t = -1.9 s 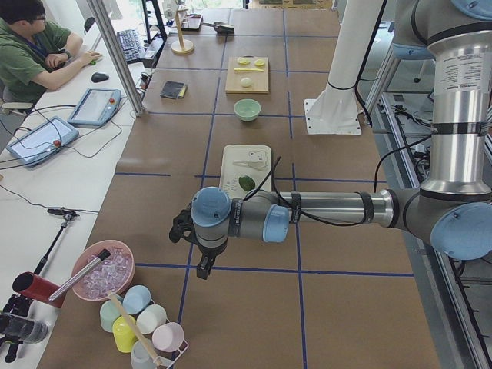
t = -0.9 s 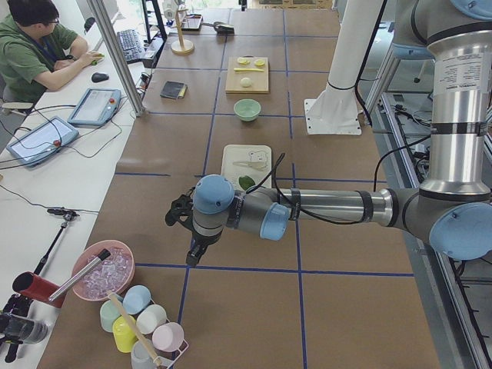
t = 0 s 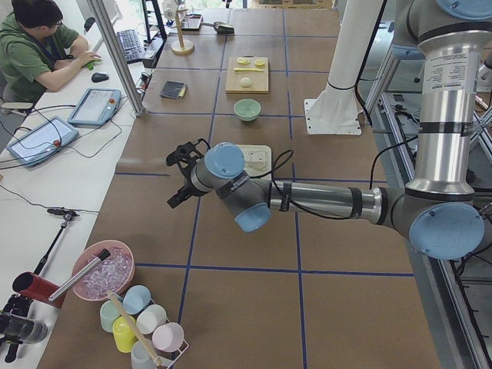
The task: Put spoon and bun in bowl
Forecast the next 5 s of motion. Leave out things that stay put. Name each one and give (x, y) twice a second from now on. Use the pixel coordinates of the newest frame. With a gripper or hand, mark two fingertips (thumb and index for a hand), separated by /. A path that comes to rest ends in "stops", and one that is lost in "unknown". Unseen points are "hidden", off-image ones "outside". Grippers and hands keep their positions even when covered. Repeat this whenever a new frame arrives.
white spoon: (251, 164) hidden hidden (251, 164) (251, 164) (250, 163) (249, 154) (248, 145) (245, 133) (240, 110) (241, 111)
hand, bare wrist on the right: (94, 53)/(101, 57) (92, 53)/(100, 57) (91, 53)/(99, 57) (91, 54)/(98, 58) (91, 54)/(99, 58) (91, 54)/(100, 58) (92, 54)/(100, 59) (92, 54)/(101, 59) (92, 54)/(101, 59) (90, 53)/(99, 58) (71, 40)/(79, 41)
robot's left gripper: (175, 201)/(196, 185) (194, 173)/(208, 156) (216, 171)/(223, 154) (234, 166)/(237, 153) (237, 166)/(240, 155) (239, 167)/(240, 158) (239, 167)/(240, 160) (239, 158)/(240, 155) (237, 136)/(236, 133) (235, 113)/(233, 111) (239, 112)/(238, 109)

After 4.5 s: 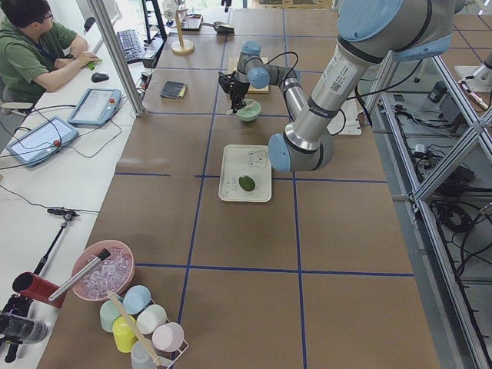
hand, with wristwatch on the left: (58, 62)/(56, 67) (60, 63)/(59, 69) (62, 64)/(62, 71) (64, 65)/(65, 72) stops
hand, bare wrist on the right: (91, 54)/(101, 59) (72, 41)/(80, 42) (53, 28)/(60, 26) (37, 17)/(43, 12) (41, 21)/(48, 18) (45, 25)/(52, 24) (48, 29)/(56, 29) stops
robot's left gripper: (235, 114)/(233, 112) (239, 112)/(238, 109) (242, 113)/(239, 106) (223, 116)/(229, 104) (171, 166)/(189, 153) (164, 264)/(183, 240) (204, 279)/(214, 250) (205, 271)/(214, 242) (205, 266)/(215, 239) stops
robot's right gripper: (226, 13)/(222, 7) (226, 13)/(222, 7) (226, 13)/(222, 7) (223, 13)/(220, 7) (220, 20)/(216, 15) (218, 33)/(214, 29) (227, 55)/(223, 47) (242, 75)/(239, 66) (248, 80)/(245, 72) (247, 83)/(244, 76) (247, 85)/(244, 78)

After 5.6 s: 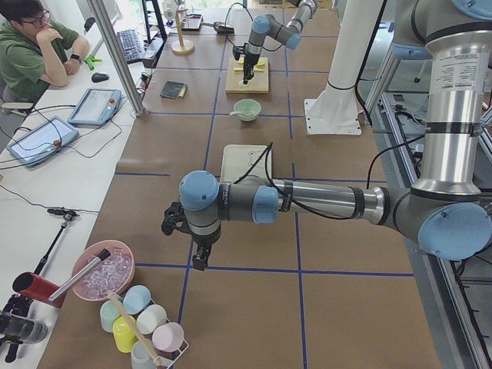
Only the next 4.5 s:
round white bun: (244, 82) (244, 95) (245, 104) (246, 106) stops
hand, bare wrist on the right: (46, 29)/(55, 30) (43, 29)/(52, 30) (42, 29)/(51, 30) (45, 28)/(53, 30) (48, 27)/(56, 30) (47, 27)/(56, 30) (46, 27)/(55, 29) (44, 27)/(54, 28) (44, 43)/(52, 44) (43, 75)/(50, 77)
robot's right gripper: (244, 84)/(243, 83) (243, 92)/(243, 90) (243, 106)/(243, 102) (244, 106)/(242, 95) (225, 81)/(223, 72) (214, 43)/(208, 34) (224, 18)/(220, 10) (235, 12)/(233, 6) stops

